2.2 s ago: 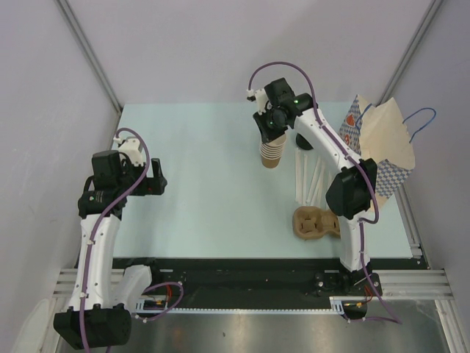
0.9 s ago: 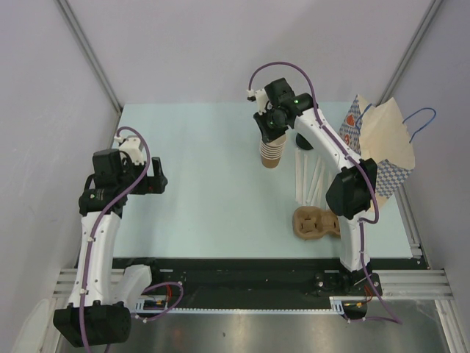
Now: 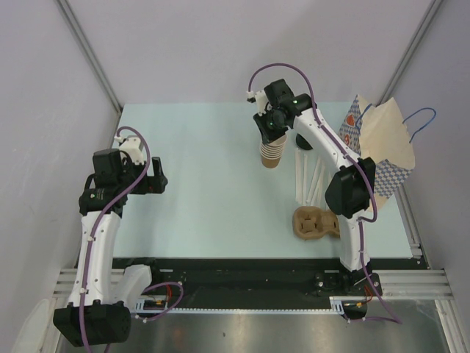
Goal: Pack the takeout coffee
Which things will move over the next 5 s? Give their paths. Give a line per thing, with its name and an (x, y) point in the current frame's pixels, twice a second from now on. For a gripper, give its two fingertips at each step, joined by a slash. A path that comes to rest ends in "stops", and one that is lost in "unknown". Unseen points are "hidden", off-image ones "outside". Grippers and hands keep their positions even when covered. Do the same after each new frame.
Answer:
brown paper cup: (273, 141) (273, 141) (265, 141) (252, 143) (238, 145) hidden hidden hidden hidden (228, 197) (228, 197)
robot's left gripper: (141, 180)/(166, 180) (141, 179)/(166, 180) (141, 179)/(166, 180) (142, 179)/(168, 180) (139, 171)/(164, 168) (132, 169)/(155, 163) (137, 169)/(159, 164) stops
robot's right gripper: (265, 143)/(267, 142) (265, 143)/(265, 143) (267, 141)/(267, 141) (268, 131)/(268, 131) (242, 146)/(242, 146) (214, 210)/(214, 210) (217, 209)/(217, 209) (222, 203)/(222, 203) (224, 206)/(225, 204) (222, 213)/(228, 190) (274, 116)/(288, 104)

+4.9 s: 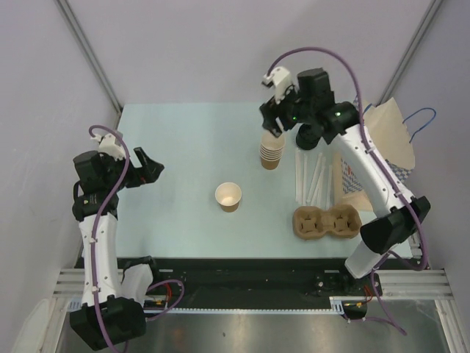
black cup lid: (309, 133) (309, 133) (309, 133) (309, 133) (309, 133) (309, 133) (309, 133) (310, 130) stops
robot's right gripper: (264, 126)/(278, 111) (305, 127)/(315, 122) (313, 135)/(317, 131) (317, 127)/(323, 125) (320, 130)/(326, 128) (317, 130)/(323, 129) (318, 132)/(323, 131) (320, 132)/(321, 132) (322, 127)/(322, 127) (323, 122)/(323, 122) (321, 127)/(322, 127)

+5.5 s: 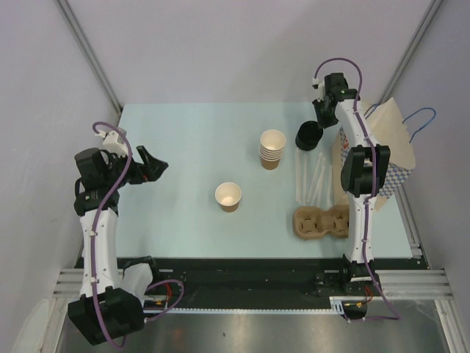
black cup lid: (311, 131) (310, 131) (308, 132) (309, 129) (309, 127) (308, 125) (307, 124) (306, 124) (306, 123) (310, 116) (311, 117)
robot's left gripper: (146, 166)/(166, 164) (146, 166)/(166, 164) (150, 154)/(170, 153) (206, 111)/(225, 118) (256, 97)/(273, 104) (269, 107)/(283, 115) (275, 114)/(288, 122) (280, 113)/(292, 121) (281, 110)/(293, 120) (291, 95)/(299, 116) (311, 137)/(307, 160)
robot's right gripper: (320, 128)/(323, 127) (320, 129)/(323, 128) (319, 130)/(319, 130) (319, 128)/(319, 128) (319, 127)/(319, 127) (319, 125)/(319, 125) (317, 124)/(317, 124) (315, 124)/(315, 124) (316, 124)/(316, 124) (320, 117)/(320, 117) (322, 117)/(322, 117)

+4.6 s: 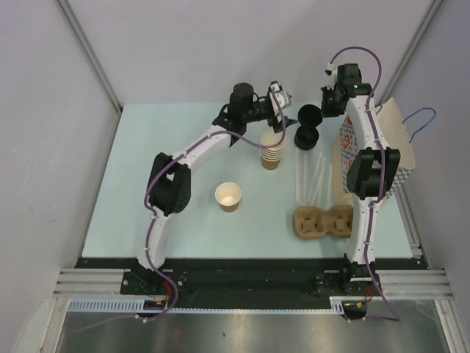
black cup lid: (310, 115) (311, 117) (308, 119) (309, 120) (308, 121) (308, 121) (308, 121) (304, 116) (292, 109) (271, 117) (252, 131)
robot's left gripper: (293, 98)/(299, 121) (311, 135)/(308, 158) (308, 138)/(306, 153) (312, 143)/(310, 153) (313, 138)/(312, 148) (314, 136)/(312, 146) (313, 135)/(312, 145) (314, 141)/(313, 153) (302, 142)/(302, 160) (195, 108)/(213, 134) (222, 130)/(232, 155)
robot's right gripper: (321, 117)/(321, 117) (322, 118)/(322, 118) (320, 120)/(320, 120) (320, 120)/(320, 120) (319, 121)/(319, 121) (319, 122)/(319, 122) (319, 122)/(319, 122) (314, 117)/(314, 117) (309, 95)/(309, 95) (274, 115)/(274, 115) (247, 138)/(247, 138)

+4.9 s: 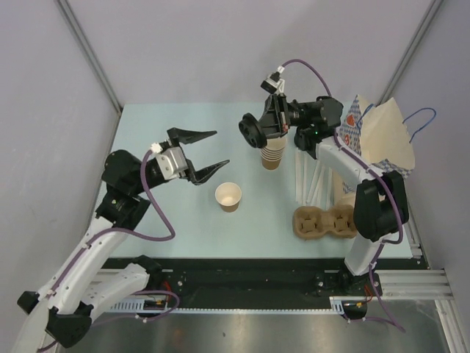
black cup lid: (252, 131) (251, 134) (248, 138) (249, 139) (243, 141) (234, 152) (231, 172) (228, 189) (228, 191) stops
robot's left gripper: (217, 132)/(229, 159) (227, 124)/(235, 138) (232, 123)/(236, 132) (237, 129)/(238, 131) (237, 135)/(237, 135) (222, 152)/(222, 152) (220, 176)/(220, 176) (222, 182)/(222, 182) (223, 185)/(223, 185) stops
robot's right gripper: (247, 135)/(247, 135) (243, 142)/(243, 142) (240, 144)/(240, 144) (239, 146)/(239, 146) (254, 129)/(247, 135) (278, 96)/(287, 96) (281, 135)/(297, 124) (267, 157)/(281, 148) stops

